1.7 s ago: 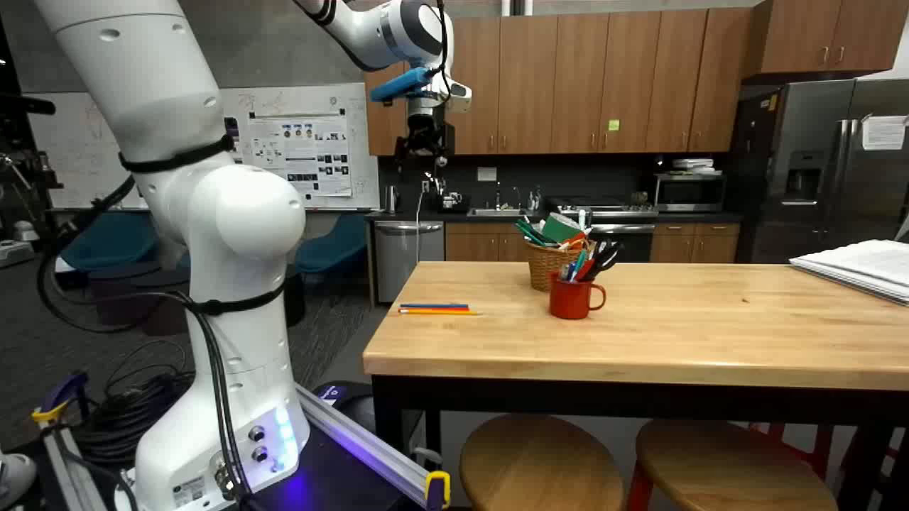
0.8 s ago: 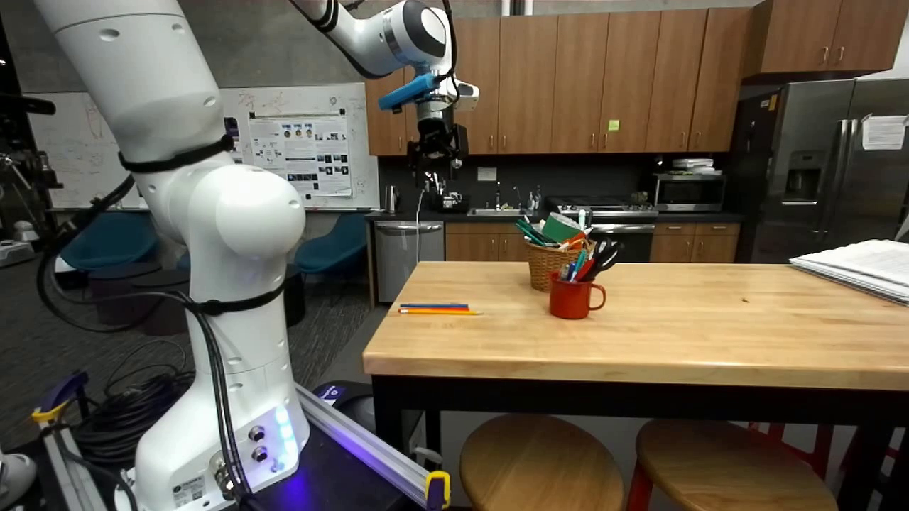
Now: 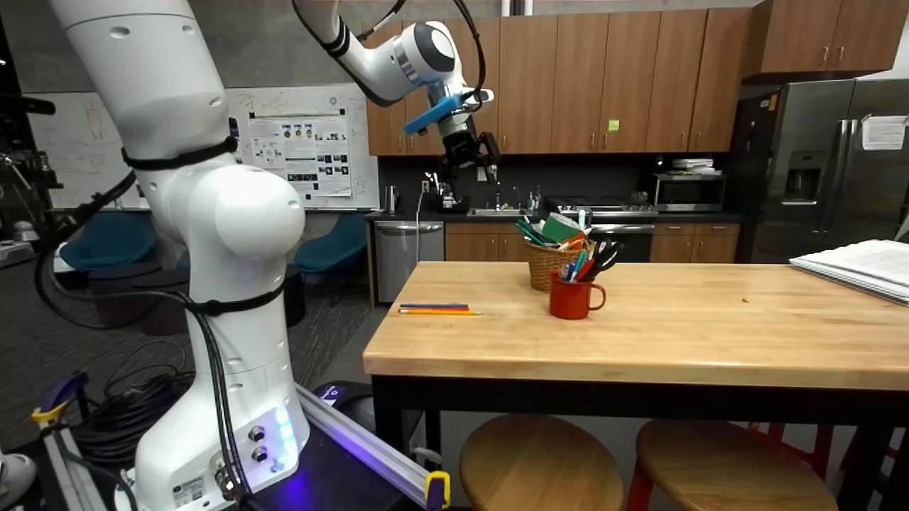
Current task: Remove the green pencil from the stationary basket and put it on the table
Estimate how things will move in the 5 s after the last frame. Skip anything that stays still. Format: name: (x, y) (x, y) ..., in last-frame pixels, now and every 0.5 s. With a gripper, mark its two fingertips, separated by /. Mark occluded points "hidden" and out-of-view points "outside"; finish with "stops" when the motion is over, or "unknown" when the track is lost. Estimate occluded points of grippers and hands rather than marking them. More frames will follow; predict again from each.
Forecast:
gripper: (492, 188)/(460, 200) (501, 191)/(469, 207) (495, 196)/(465, 213) (490, 205)/(463, 222) (491, 214)/(465, 229) (497, 218)/(470, 233) (506, 220)/(479, 235) (511, 224)/(483, 238) (516, 225)/(487, 239) stops

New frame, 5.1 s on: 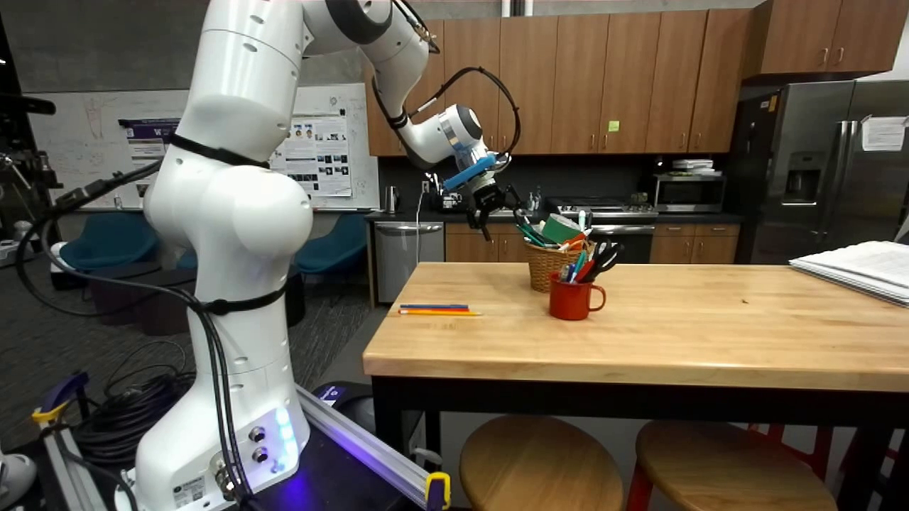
green pencil: (538, 241) (538, 241) (538, 241) (538, 241) (538, 241) (537, 242) (536, 245) (535, 245) (528, 234) (511, 220) (487, 209)
gripper: (520, 226)/(491, 240) (516, 225)/(487, 239) (514, 225)/(485, 239) (518, 227)/(489, 241) (522, 227)/(492, 241) (520, 232)/(504, 240) (518, 233)/(514, 235) (519, 229)/(516, 231) (514, 217)/(511, 219) (497, 198)/(494, 199) (471, 186)/(469, 187)

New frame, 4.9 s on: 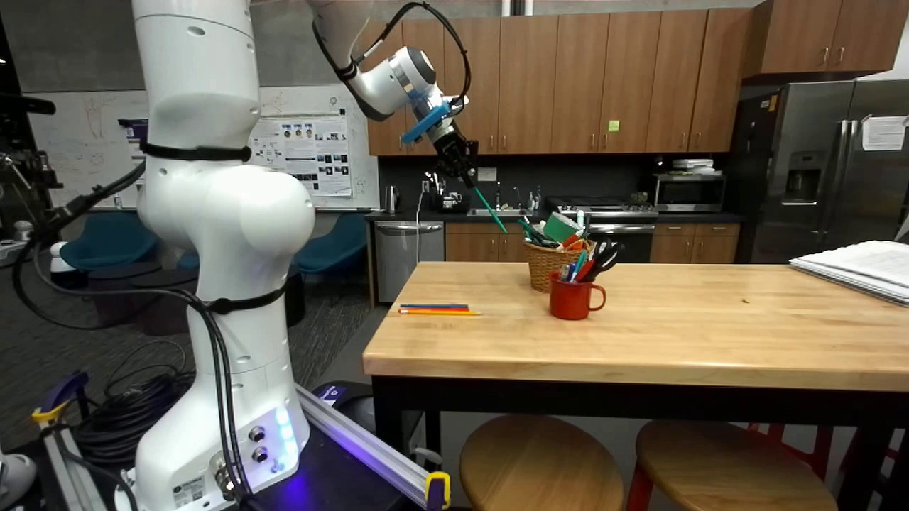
green pencil: (490, 209) (466, 214) (449, 229) (431, 245) (431, 250) (430, 257) (426, 268) (426, 276) (429, 283) (431, 289) (433, 290)
gripper: (475, 187)/(473, 188) (449, 192)/(447, 193) (429, 214)/(427, 216) (408, 231)/(406, 233) (404, 241)/(403, 244) (402, 247)/(401, 249) (398, 258)/(397, 261) (398, 266)/(396, 269) (400, 273)/(398, 276) (401, 282)/(399, 285) (404, 285)/(402, 288)

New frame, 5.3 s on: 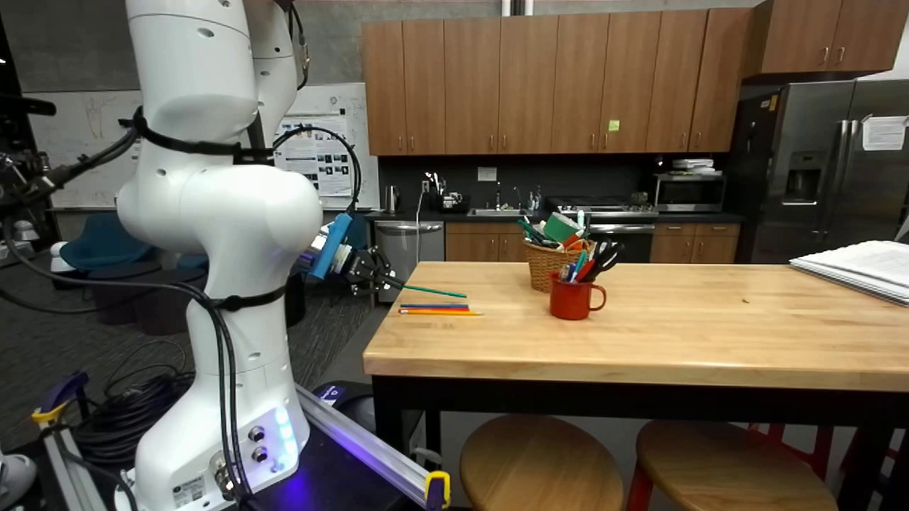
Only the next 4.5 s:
gripper: (404, 285)/(403, 287) (404, 286)/(403, 289) (409, 287)/(407, 290) (411, 286)/(408, 292) (410, 289)/(409, 292) (419, 275)/(411, 293) (429, 241)/(405, 269) (427, 220)/(400, 244) (429, 207)/(405, 226) (427, 197)/(410, 208)

